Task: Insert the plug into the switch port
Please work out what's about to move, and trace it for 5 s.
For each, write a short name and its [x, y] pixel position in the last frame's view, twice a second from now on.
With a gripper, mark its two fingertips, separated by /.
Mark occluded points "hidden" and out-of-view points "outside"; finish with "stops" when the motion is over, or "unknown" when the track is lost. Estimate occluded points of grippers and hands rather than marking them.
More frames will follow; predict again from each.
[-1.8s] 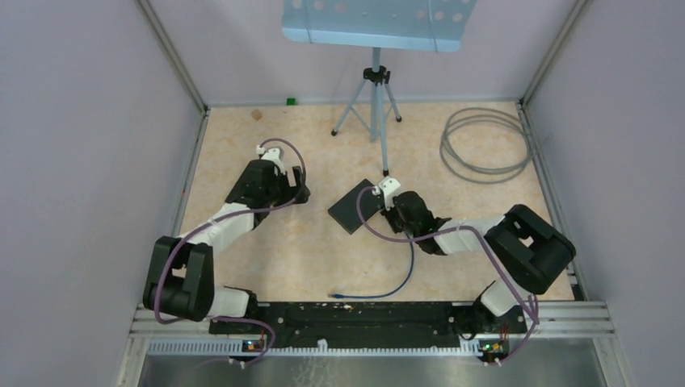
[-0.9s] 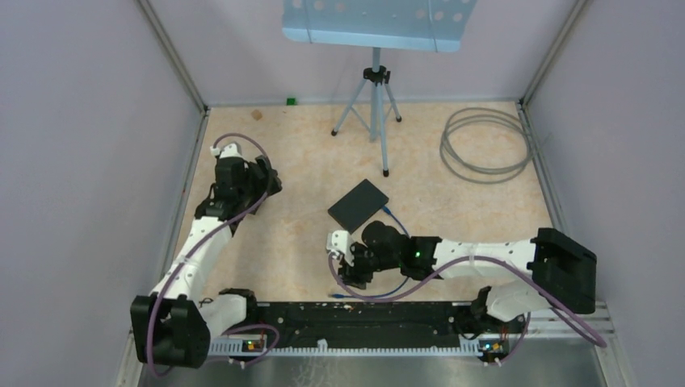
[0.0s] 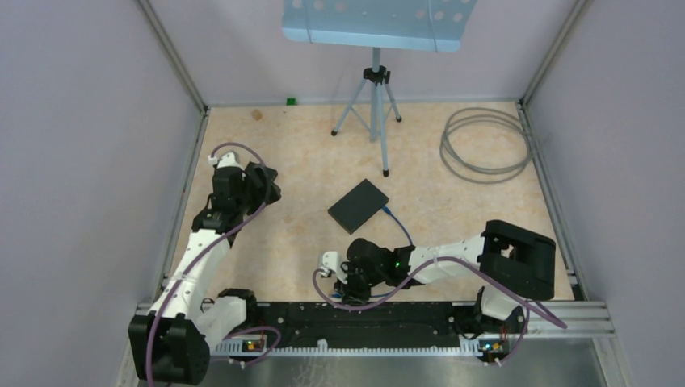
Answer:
blue cable with plug: [389, 264] [381, 251] [377, 238] [381, 227] [380, 232] [377, 240] [377, 238] [379, 230] [387, 220] stops
small black box: [358, 205] [358, 205] [358, 205] [358, 206] [356, 217] stops
robot's left gripper: [251, 202]/[277, 189] [263, 196]/[287, 186] [287, 167]/[303, 170] [302, 169]/[307, 178] [323, 184]/[318, 217] [351, 192]/[343, 230] [348, 189]/[344, 230] [335, 168]/[341, 208] [350, 158]/[355, 194] [377, 174]/[372, 214] [383, 184]/[378, 222]
robot's right gripper: [342, 302]/[343, 294] [336, 283]/[336, 280] [339, 243]/[340, 241] [350, 217]/[352, 215] [362, 211]/[364, 208] [363, 222]/[364, 219] [363, 213]/[364, 211] [367, 188]/[369, 186] [380, 178]/[383, 177] [379, 181]/[381, 180] [371, 185]/[373, 184]

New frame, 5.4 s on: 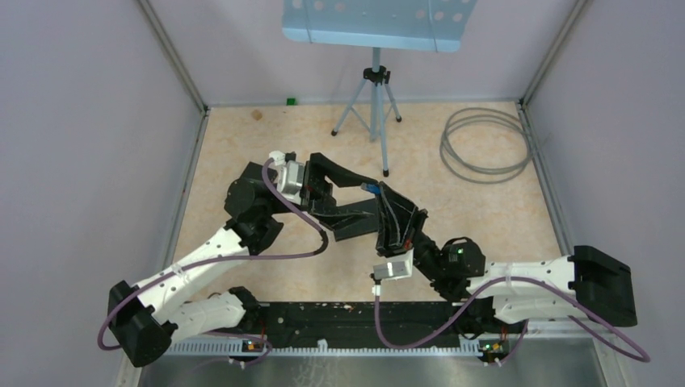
blue cable with plug: [387, 220] [387, 221] [385, 231] [382, 244] [383, 245] [384, 246] [385, 246] stops
black network switch: [252, 188] [252, 188] [252, 188] [252, 189] [256, 192] [260, 195] [264, 199] [268, 202] [272, 205] [276, 209] [280, 212]
robot's left gripper: [377, 182]/[375, 212] [375, 187]/[375, 190] [376, 200]/[376, 203] [365, 232]/[364, 235] [360, 241]/[359, 245] [366, 217]/[355, 259] [361, 206]/[355, 253] [327, 146]/[347, 171] [251, 169]/[275, 157] [234, 162]/[257, 148] [238, 178]/[261, 166]
robot's right gripper: [376, 184]/[378, 183] [377, 186]/[379, 185] [366, 207]/[384, 186] [361, 251]/[365, 231] [356, 252]/[360, 231] [355, 240]/[355, 237] [365, 234]/[366, 232] [368, 227]/[369, 225] [350, 238]/[351, 236] stops

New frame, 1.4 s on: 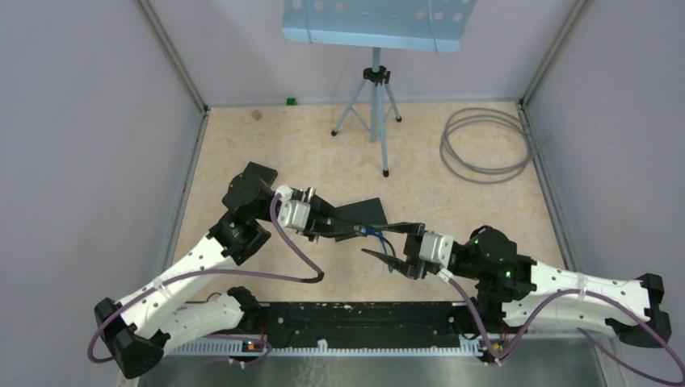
black network switch: [252, 188] [256, 192] [259, 195] [263, 198] [267, 202] [271, 205] [275, 208] [279, 212] [283, 215] [287, 218] [291, 222]
robot's left gripper: [368, 228]/[367, 232] [360, 241]/[359, 245] [363, 232]/[356, 252] [362, 210]/[354, 256] [342, 159]/[357, 193] [257, 165]/[282, 155] [233, 161]/[256, 147] [237, 177]/[260, 165] [254, 200]/[277, 187] [284, 223]/[308, 211] [299, 214]/[323, 209]
robot's right gripper: [362, 247]/[366, 226] [357, 253]/[361, 232] [354, 241]/[354, 239] [364, 234]/[364, 232] [370, 228]/[370, 226] [352, 235]/[353, 233] [348, 243]/[349, 241] [349, 242]/[350, 241] [350, 240]/[351, 238] [356, 232]/[357, 231] [351, 242]/[352, 241]

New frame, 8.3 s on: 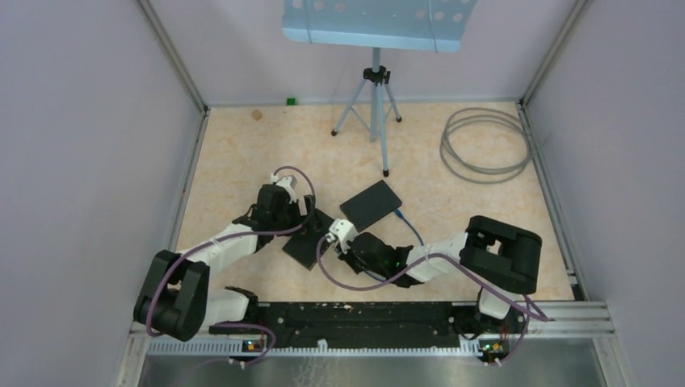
blue cable with plug: [392, 253] [391, 252] [389, 251] [389, 250] [389, 249] [389, 248] [391, 249] [393, 250] [389, 239] stops
robot's left gripper: [299, 227]/[323, 224] [303, 223]/[325, 221] [305, 223]/[323, 222] [305, 223]/[322, 222] [305, 222]/[322, 221] [307, 218]/[324, 219] [308, 215]/[324, 217] [306, 212]/[329, 210] [316, 187]/[333, 184] [335, 194]/[344, 192] [343, 195]/[347, 194]
robot's right gripper: [342, 254]/[343, 252] [345, 246]/[346, 245] [343, 245]/[344, 244] [343, 243]/[344, 242] [345, 238]/[346, 237] [344, 238]/[345, 237] [342, 237]/[343, 236] [351, 240]/[352, 239] [354, 219]/[355, 218] [345, 202]/[346, 201] [344, 202]/[345, 201]

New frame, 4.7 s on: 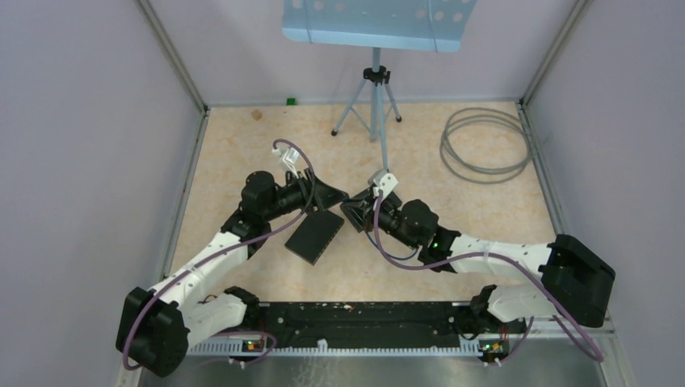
blue cable with plug: [387, 233] [388, 236] [389, 239] [390, 242] [391, 245] stops
robot's left gripper: [339, 195]/[347, 194] [345, 195]/[345, 195] [345, 196]/[345, 196] [345, 195]/[345, 195] [345, 195]/[345, 195] [332, 194]/[347, 192] [298, 198]/[318, 193] [301, 207]/[317, 205] [305, 212]/[320, 210] stops
robot's right gripper: [344, 202]/[345, 201] [344, 202]/[345, 201] [341, 204]/[347, 198] [343, 204]/[348, 199] [346, 204]/[347, 203] [350, 210]/[351, 209] [353, 242]/[353, 241] [348, 245]/[348, 244] [347, 242]/[347, 241] stops

